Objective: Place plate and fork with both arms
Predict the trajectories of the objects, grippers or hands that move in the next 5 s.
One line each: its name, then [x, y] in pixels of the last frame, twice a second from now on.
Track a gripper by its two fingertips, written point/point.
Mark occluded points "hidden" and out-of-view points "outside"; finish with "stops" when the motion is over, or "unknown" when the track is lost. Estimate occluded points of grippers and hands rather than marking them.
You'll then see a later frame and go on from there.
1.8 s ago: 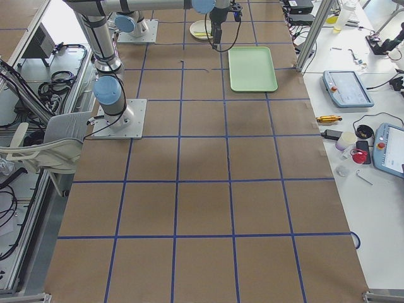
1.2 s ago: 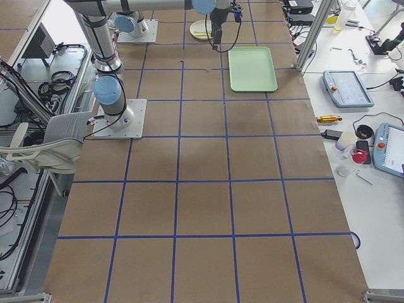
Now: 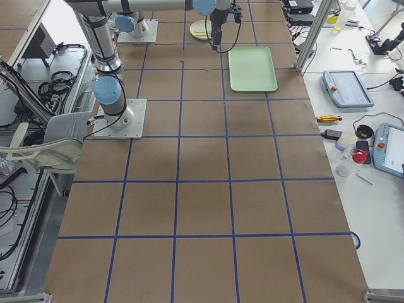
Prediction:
white round plate: [204, 30] [204, 30] [204, 30] [204, 30] [204, 30] [204, 30] [204, 30] [213, 29] [223, 28] [233, 31] [243, 46]
yellow plastic fork: [205, 35] [205, 35] [205, 35] [205, 35] [205, 35] [205, 35] [205, 35] [214, 34] [223, 32] [233, 35] [243, 52]
pale green spoon: [204, 32] [204, 32] [204, 32] [204, 32] [204, 32] [204, 32] [204, 32] [213, 31] [223, 30] [233, 33] [242, 49]
robot's left gripper: outside/[216, 7] outside/[216, 8] outside/[216, 4] outside/[216, 1] [206, 8]/[205, 13] [203, 16]/[202, 20] [202, 21]/[201, 23] [205, 19]/[205, 19] [212, 16]/[212, 16] [227, 18]/[227, 18] [241, 35]/[241, 35]

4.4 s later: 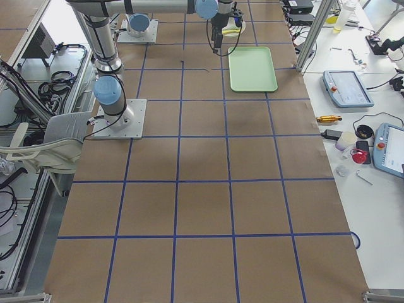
white round plate: [231, 27] [241, 43] [250, 58] [252, 62] [253, 65] stops
yellow plastic fork: [231, 32] [241, 48] [250, 64] [251, 68] [253, 71] stops
pale green spoon: [230, 30] [240, 46] [249, 61] [251, 65] [253, 68] stops
robot's left gripper: [223, 17]/[223, 17] [239, 30]/[239, 30] [245, 48]/[245, 49] [251, 54]/[251, 54] [249, 55]/[249, 55] [251, 50]/[252, 52] [245, 32]/[247, 38] [228, 8]/[229, 16] outside/[219, 5] outside/[215, 6] outside/[214, 7]
robot's right gripper: [213, 41]/[215, 53] [213, 41]/[215, 53] [213, 41]/[215, 53] [213, 41]/[215, 53] [213, 41]/[215, 53] [215, 41]/[216, 53] [230, 45]/[232, 57] [244, 53]/[246, 64] [249, 58]/[250, 68] [252, 61]/[253, 70] [251, 65]/[252, 72]

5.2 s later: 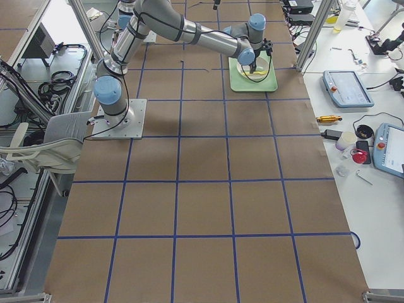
yellow plastic fork: [254, 73] [254, 73] [254, 73] [254, 73] [254, 73] [255, 72] [256, 71] [257, 71] [254, 76] [252, 80] [252, 84]
robot's right gripper: [250, 65]/[250, 73] [249, 68]/[250, 75] [248, 70]/[249, 76] [248, 71]/[249, 77] [248, 73]/[248, 75] [248, 72]/[248, 73] [250, 65]/[250, 67] [252, 73]/[252, 74] [246, 79]/[246, 80] stops

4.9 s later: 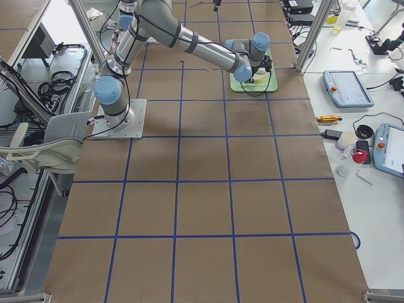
robot's left gripper: [214, 1]/[214, 9] [213, 2]/[214, 10] [218, 1]/[218, 9] outside/[230, 1] outside outside/[227, 1] outside/[223, 2] outside/[214, 0] stops
robot's right gripper: [245, 81]/[245, 82] [246, 80]/[247, 85] [246, 71]/[248, 83] [235, 58]/[238, 70] [229, 54]/[232, 67] [226, 50]/[228, 62] [223, 45]/[225, 58] [222, 41]/[224, 53] stops

